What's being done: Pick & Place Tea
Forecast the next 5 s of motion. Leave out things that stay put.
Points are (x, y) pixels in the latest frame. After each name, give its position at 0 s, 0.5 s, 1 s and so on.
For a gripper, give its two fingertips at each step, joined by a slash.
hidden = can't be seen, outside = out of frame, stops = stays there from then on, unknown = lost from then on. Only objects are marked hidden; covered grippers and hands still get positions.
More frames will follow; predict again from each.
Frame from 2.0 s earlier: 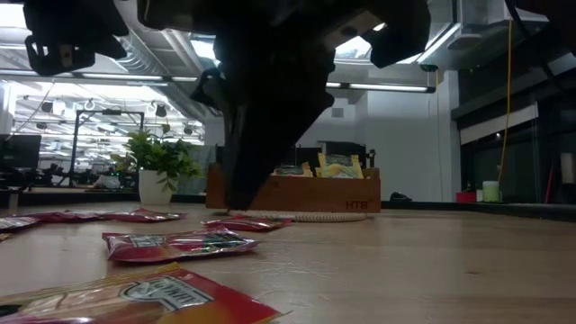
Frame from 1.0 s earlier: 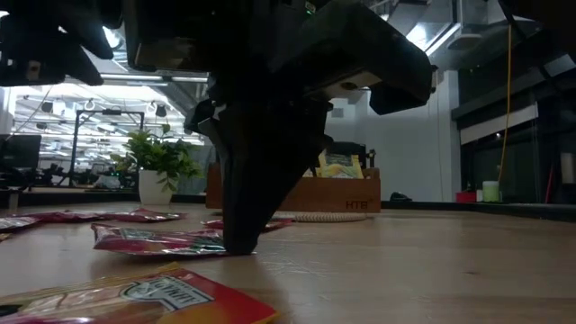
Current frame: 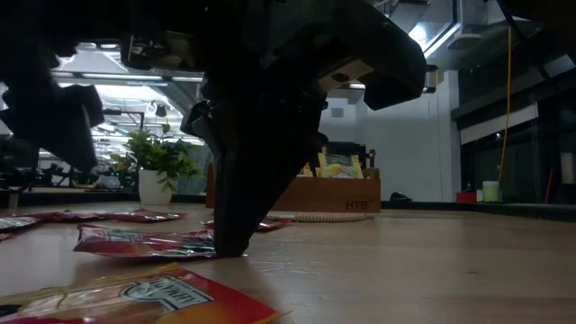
red tea packet: (152, 243) (143, 244) (123, 248) (108, 246) (107, 242) (109, 239) (110, 236) hidden hidden hidden hidden
robot's left gripper: (94, 166)/(58, 111) (85, 194)/(2, 200) (131, 191)/(64, 219) (125, 203)/(36, 252) (108, 234)/(41, 274) (82, 268)/(78, 271) (83, 225)/(80, 227) (152, 75)/(151, 76) outside outside outside
robot's right gripper: (236, 260)/(236, 260) (229, 259)/(229, 259) (210, 257)/(210, 257) (201, 252)/(201, 252) (193, 249)/(193, 249) (186, 248)/(186, 248) (217, 99)/(216, 101) outside outside outside outside

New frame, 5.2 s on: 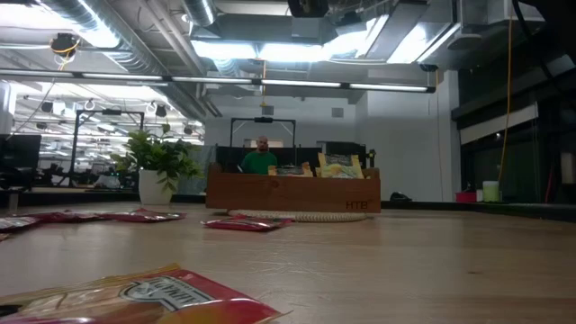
red tea packet: hidden hidden hidden (257, 74) (257, 118) (252, 140) (256, 152) (254, 164) (252, 177) (251, 184) (251, 184)
robot's right gripper: outside outside (250, 5)/(250, 5) (270, 61)/(270, 61) (267, 103)/(267, 103) (259, 127)/(259, 127) (259, 127)/(259, 127) (258, 125)/(258, 127) (253, 119)/(254, 123) (237, 82)/(239, 99) (249, 101)/(258, 122)

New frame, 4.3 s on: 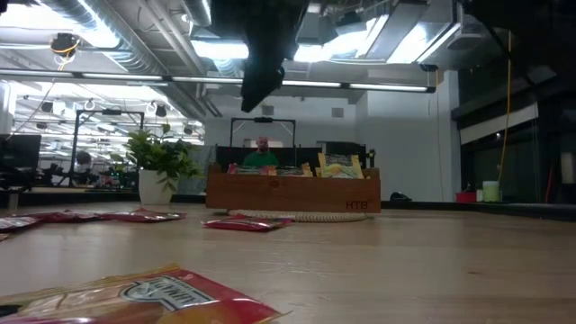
robot's left gripper: outside outside (152, 3)/outside (145, 64)/(147, 43) (159, 78)/(168, 48) (115, 81)/(127, 53) (117, 86)/(130, 59) (117, 86)/(132, 57) (116, 86)/(132, 57) (114, 82)/(131, 51) (124, 150)/(156, 112)
robot's right gripper: (245, 97)/(245, 110) (227, 87)/(239, 109) (254, 103)/(266, 121) (272, 129)/(280, 134) (307, 180)/(307, 180) (289, 168)/(289, 168) (305, 169)/(305, 170) (293, 174)/(293, 174) (287, 205)/(287, 205) (288, 223)/(288, 223) (283, 224)/(283, 224)

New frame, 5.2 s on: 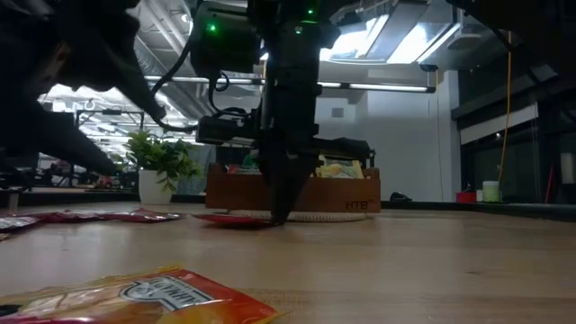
red tea packet: (237, 221) (233, 221) (231, 221) (229, 221) (227, 221) (226, 221) (207, 219) (205, 162) (221, 55) hidden hidden
robot's left gripper: (124, 171)/(165, 121) (152, 187)/(147, 165) (172, 193)/(149, 217) (201, 200)/(189, 230) (202, 225)/(195, 241) (196, 235)/(196, 235) (187, 216)/(187, 217) (185, 163)/(185, 163) (207, 18)/(207, 18) outside outside
robot's right gripper: (278, 224)/(278, 224) (273, 224)/(274, 224) (273, 224)/(273, 224) (270, 224)/(271, 224) (267, 224)/(268, 224) (266, 224)/(266, 224) (264, 203)/(267, 203) (248, 82)/(271, 94) outside outside outside

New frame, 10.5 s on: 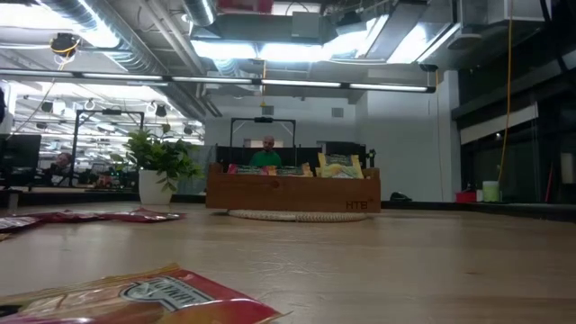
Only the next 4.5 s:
red tea packet: (246, 1) (256, 83) (252, 108) (248, 132) (245, 157) (245, 181) (245, 186) stops
robot's left gripper: outside (250, 70)/(250, 70) (241, 122)/(241, 122) (238, 137)/(238, 137) (239, 140)/(239, 140) (239, 142)/(240, 139) (233, 119)/(234, 112) (201, 49)/(201, 37) (179, 16)/outside outside

